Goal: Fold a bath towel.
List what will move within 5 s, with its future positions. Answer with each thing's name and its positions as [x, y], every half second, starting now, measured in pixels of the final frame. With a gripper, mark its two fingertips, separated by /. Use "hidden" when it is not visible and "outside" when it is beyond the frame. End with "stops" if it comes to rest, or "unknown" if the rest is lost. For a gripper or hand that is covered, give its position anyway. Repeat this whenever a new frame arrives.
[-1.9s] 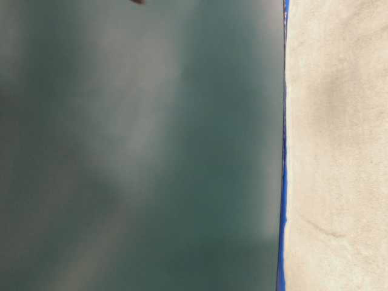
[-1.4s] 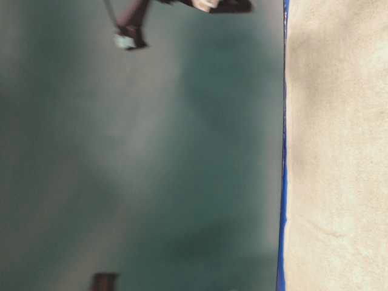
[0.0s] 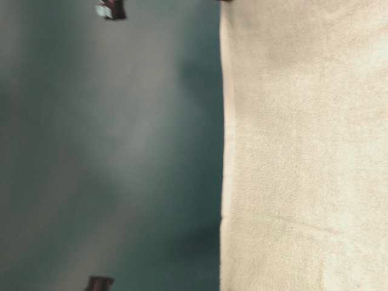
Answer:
cream bath towel: [306, 145] [340, 142] [368, 136] [377, 120] [386, 103] [386, 103] [386, 103] [385, 110] [383, 119] [305, 144] [239, 149]

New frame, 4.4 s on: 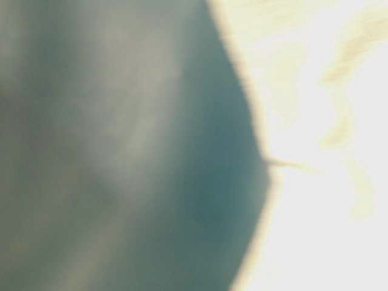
cream bath towel: [318, 142] [250, 149] [197, 149] [248, 140] [329, 127] [337, 118] [339, 118] [339, 118] [339, 118] [339, 117] [338, 110]
right gripper: outside outside outside outside [241, 87]/[243, 84] [254, 102]/[254, 98] [244, 60]/[242, 57] [262, 22]/[260, 17] [312, 16]/[313, 7] [304, 18]/[305, 15] [270, 0]/[270, 0]

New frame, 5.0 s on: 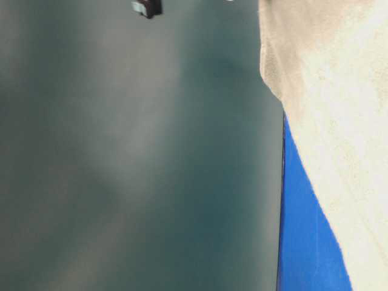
cream bath towel: [338, 110] [334, 114] [337, 127] [342, 142] [347, 157] [348, 161] [348, 161] [348, 161] [348, 161] [342, 168] [331, 174]
right gripper: [270, 0]/[270, 0] [282, 42]/[282, 38] [305, 84]/[304, 77] [331, 126]/[329, 118] [357, 168]/[354, 158] [294, 112]/[293, 101] [206, 30]/[209, 18] [215, 17]/[218, 7] [234, 4]/[236, 0] [234, 1]/[235, 0] outside

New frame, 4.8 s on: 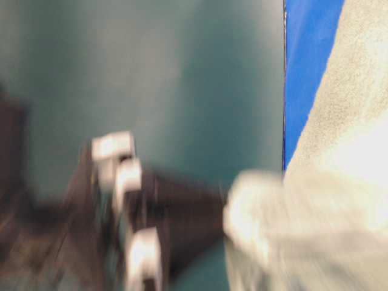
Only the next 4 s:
cream bath towel: [330, 182] [332, 161] [336, 150] stops
left gripper: [246, 215]/[246, 203] [282, 125]/[281, 116] [311, 80]/[310, 73] [244, 91]/[241, 84] [150, 151]/[145, 145] [89, 247]/[82, 244] outside outside outside

